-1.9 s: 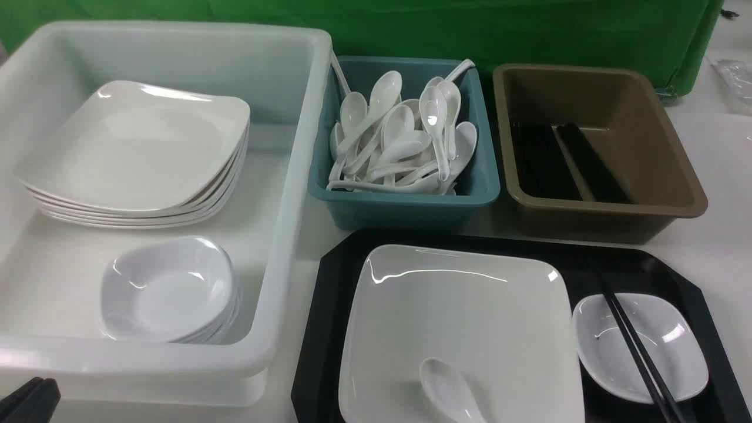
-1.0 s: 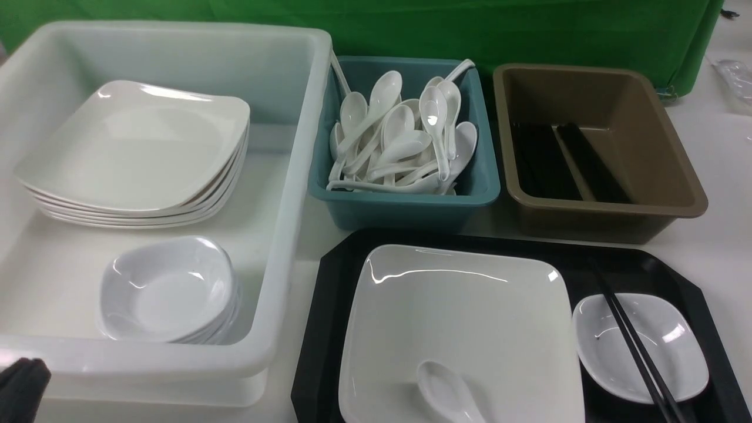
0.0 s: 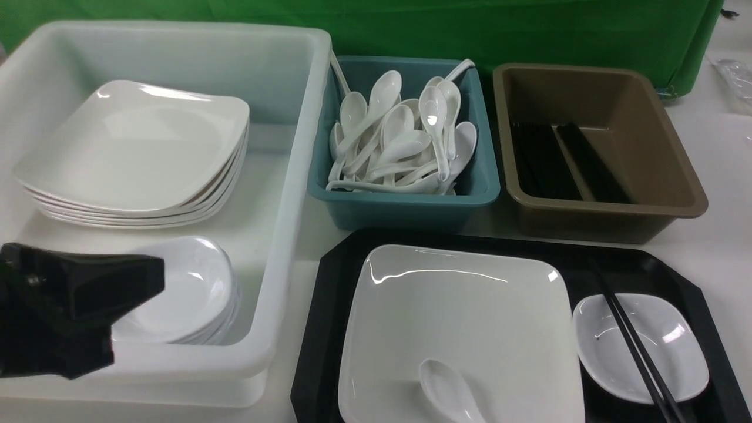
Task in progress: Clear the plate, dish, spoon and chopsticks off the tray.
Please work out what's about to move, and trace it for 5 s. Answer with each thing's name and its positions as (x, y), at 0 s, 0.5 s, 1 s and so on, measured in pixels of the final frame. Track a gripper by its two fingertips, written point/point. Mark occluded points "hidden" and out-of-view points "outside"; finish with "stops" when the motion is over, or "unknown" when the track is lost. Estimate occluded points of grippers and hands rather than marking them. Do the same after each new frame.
black chopsticks: (640, 351) (640, 351) (640, 351) (642, 352) (641, 323) (617, 156) (598, 127) (589, 165) (589, 165) (589, 165) hidden
robot's left gripper: (154, 277)/(156, 278) (301, 324)/(302, 326) (310, 350)/(311, 353) (303, 348)/(305, 351) (303, 350)/(305, 353) (269, 172)/(271, 174) (269, 183)/(271, 185) (283, 231)/(284, 233) (284, 238)/(286, 240) (285, 241)/(286, 243) (242, 281)/(243, 283)
robot's right gripper: outside outside (665, 364)/(697, 354) (611, 360)/(645, 350) (627, 364)/(636, 361) (587, 161)/(597, 158) (572, 88)/(610, 90) (628, 229)/(647, 216) (602, 409)/(625, 366) (612, 396)/(619, 375) (559, 270)/(563, 263)

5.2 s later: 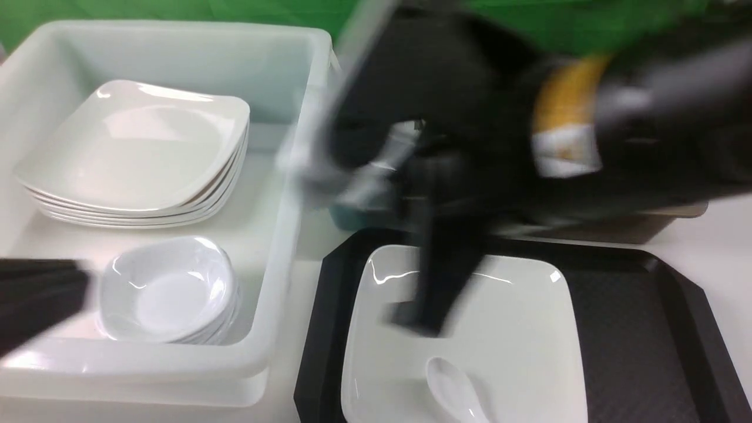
white soup spoon: (459, 397) (459, 397) (459, 397) (459, 397) (459, 397) (459, 397) (459, 397) (462, 394) (466, 327) (435, 120) (439, 129)
robot's left gripper: (84, 283)/(86, 285) outside outside outside (161, 374)/(162, 377) (175, 377)/(176, 380) (175, 372)/(176, 375) (174, 358)/(176, 361) (174, 356)/(175, 359) (168, 320)/(169, 323) (181, 329)/(182, 332)
robot's right gripper: (372, 214)/(375, 205) (148, 299)/(147, 291) (181, 316)/(172, 267) (351, 193)/(360, 173) outside outside/(530, 418) (478, 418)/(515, 398) outside/(502, 417) (490, 422)/(503, 412) (425, 100)/(440, 98) (448, 102)/(484, 99)

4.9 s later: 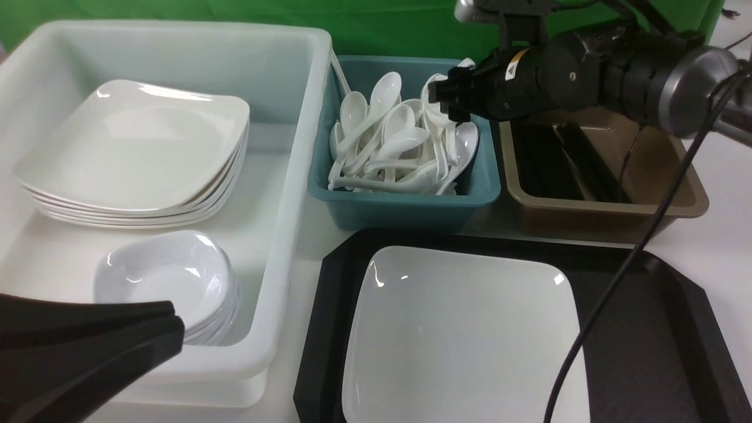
white square plate: (465, 345) (465, 345) (465, 345) (465, 345) (467, 341) (470, 333) (465, 371) (512, 331) (472, 247) (280, 116) (143, 142)
robot's left gripper: (170, 324)/(172, 327) (305, 392)/(306, 395) outside (360, 399)/outside (379, 394)/outside (388, 409)/outside outside (422, 393)/(421, 398) (370, 316)/(370, 321) (226, 170)/(228, 174) (131, 181)/(133, 184)
robot's right gripper: (441, 102)/(477, 100) (566, 168)/(568, 167) (680, 385)/(682, 383) outside outside outside outside outside outside (699, 246)/(701, 245) (670, 247)/(672, 246)

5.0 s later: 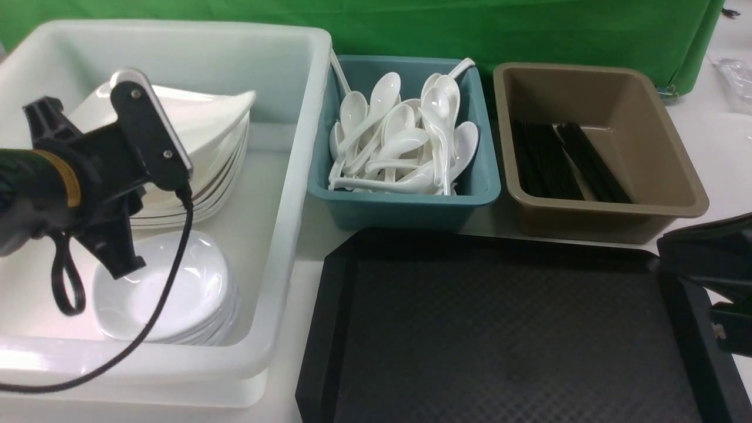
robot's left gripper: (131, 181)/(133, 184) (148, 178)/(148, 180) (152, 179)/(164, 198) (135, 114)/(181, 138) (94, 209)/(95, 209) (95, 260)/(97, 261) (97, 262)/(98, 264) (99, 265)/(100, 266) (99, 265)/(100, 266) (78, 254)/(79, 255) (13, 389)/(14, 389)
robot's right gripper: (670, 247)/(672, 246) (674, 259)/(676, 257) (684, 280)/(686, 278) (686, 285)/(688, 284) (686, 288)/(690, 285) (677, 291)/(685, 285) outside outside outside outside outside

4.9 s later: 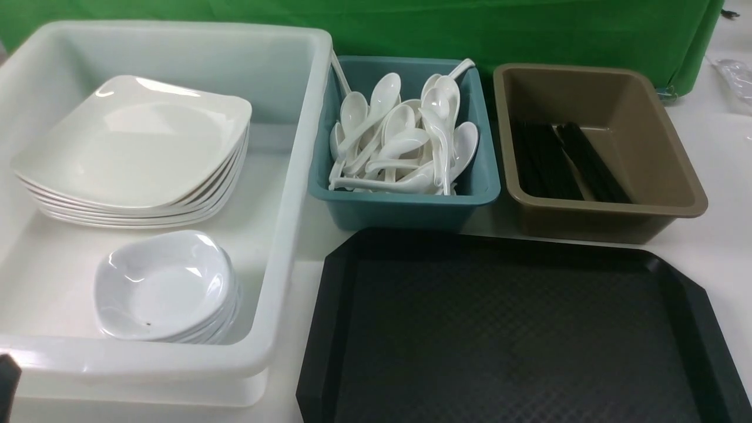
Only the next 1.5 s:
robot's left gripper: (5, 373)/(6, 373) (12, 389)/(14, 389) stops

